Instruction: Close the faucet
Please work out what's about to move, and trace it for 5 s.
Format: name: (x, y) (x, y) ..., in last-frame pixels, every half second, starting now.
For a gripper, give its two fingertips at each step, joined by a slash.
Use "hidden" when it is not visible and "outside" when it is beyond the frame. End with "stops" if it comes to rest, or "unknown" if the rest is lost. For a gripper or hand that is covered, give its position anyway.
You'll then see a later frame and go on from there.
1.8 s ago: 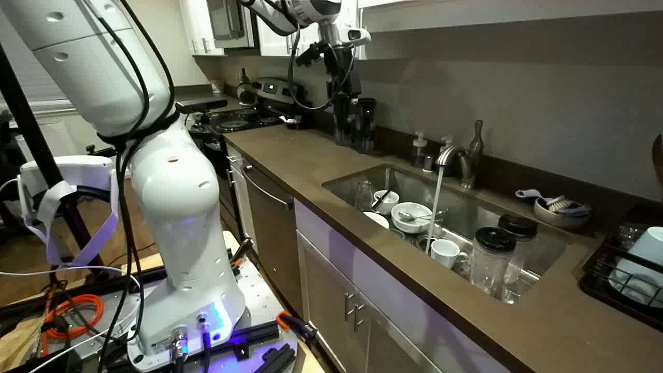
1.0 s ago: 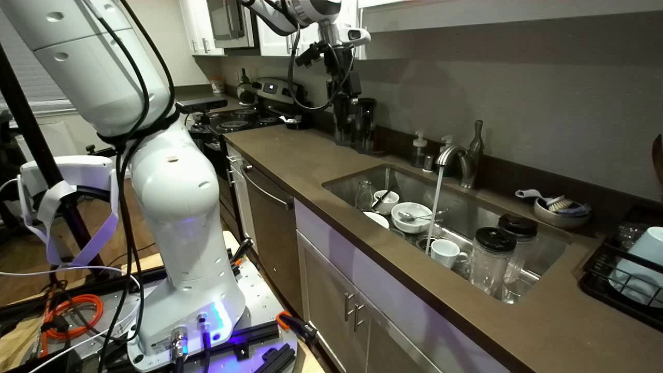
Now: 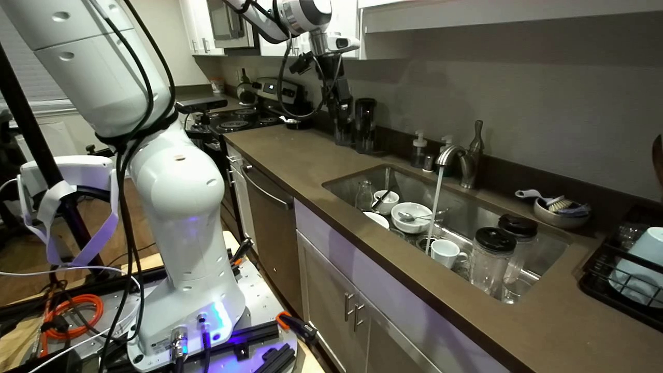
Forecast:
gripper: (345, 118)/(335, 119) (351, 117)/(341, 118) (383, 108)/(373, 104) (403, 113)/(391, 104) (408, 112)/(396, 103) (433, 97)/(417, 90) (446, 107)/(429, 99) (459, 106)/(441, 98) (472, 100)/(453, 95) (477, 105)/(459, 99) (479, 114)/(461, 108)

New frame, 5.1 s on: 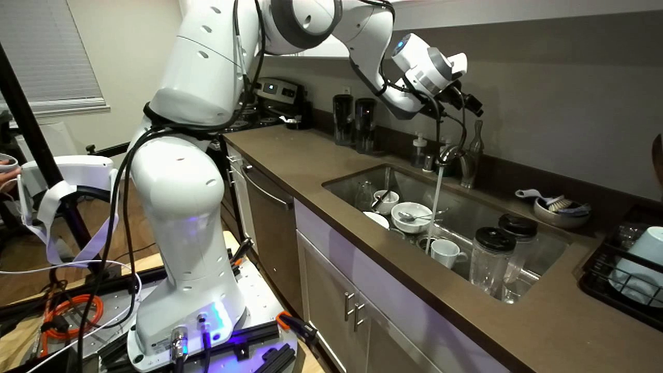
gripper: (481, 114)/(462, 108) (488, 111)/(473, 107) (486, 113)/(480, 111) (479, 114)/(479, 114) (483, 115)/(482, 115) (484, 117)/(483, 117) (481, 117)/(480, 117) (480, 119)/(479, 119) (481, 124)/(480, 124) (487, 112)/(486, 112) (480, 112)/(480, 111)

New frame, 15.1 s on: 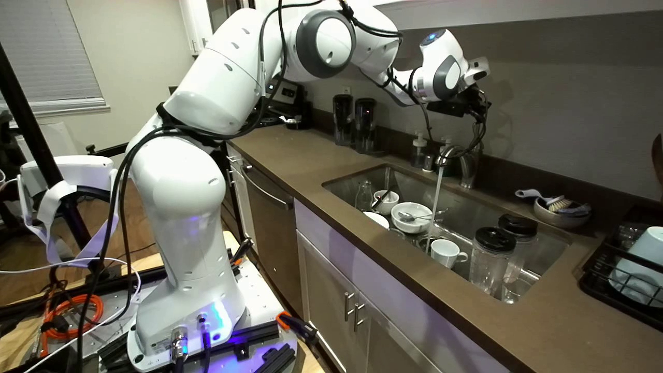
gripper: (483, 121)/(482, 121) (478, 125)/(478, 125) (475, 130)/(474, 129) (476, 129)/(475, 129) (482, 131)/(479, 130) (493, 132)/(481, 127) (498, 131)/(479, 124) (501, 132)/(482, 127) (491, 134)/(472, 127) (481, 129)/(458, 127) (466, 112)/(440, 113)

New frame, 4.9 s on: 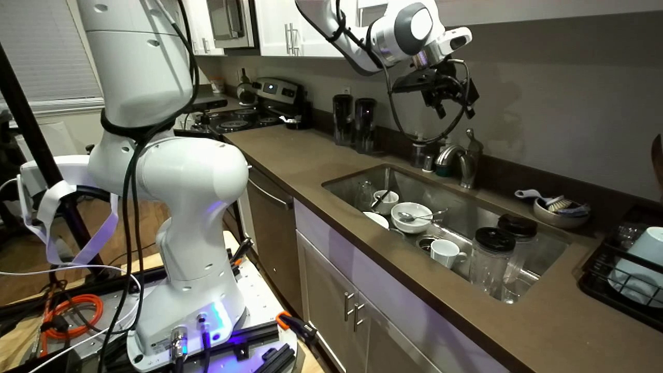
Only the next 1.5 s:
gripper: (472, 117)/(446, 117) (452, 104)/(426, 106) (443, 105)/(418, 108) (438, 104)/(413, 107)

